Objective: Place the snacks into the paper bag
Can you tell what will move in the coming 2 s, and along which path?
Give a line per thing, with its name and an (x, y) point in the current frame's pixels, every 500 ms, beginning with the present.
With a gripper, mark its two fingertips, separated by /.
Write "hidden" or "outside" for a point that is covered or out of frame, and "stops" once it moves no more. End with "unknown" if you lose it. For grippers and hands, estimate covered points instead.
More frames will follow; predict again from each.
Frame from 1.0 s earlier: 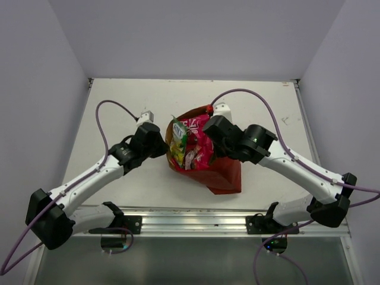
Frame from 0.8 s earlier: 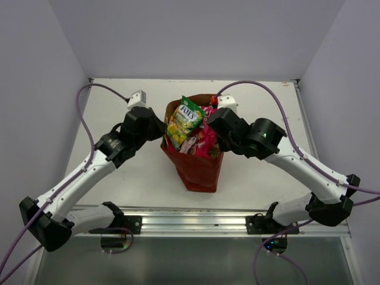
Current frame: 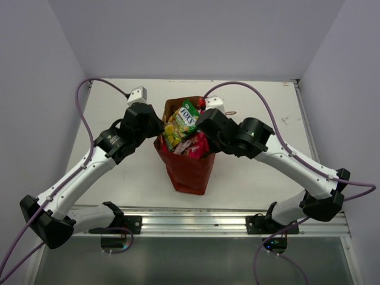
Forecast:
green and yellow Fox's candy packet: (180, 124) (185, 128) (185, 131) (182, 134) (174, 136)
small pale pink snack packet: (182, 147) (188, 151) (190, 154) (185, 157) (177, 159)
robot's left gripper: (163, 123)/(163, 123) (165, 126)/(165, 126) (167, 130)/(167, 130) (159, 130)/(174, 127) (127, 112)/(145, 104)
robot's right gripper: (214, 141)/(214, 141) (219, 145)/(219, 145) (221, 148)/(221, 148) (218, 147)/(227, 144) (240, 132)/(259, 130)

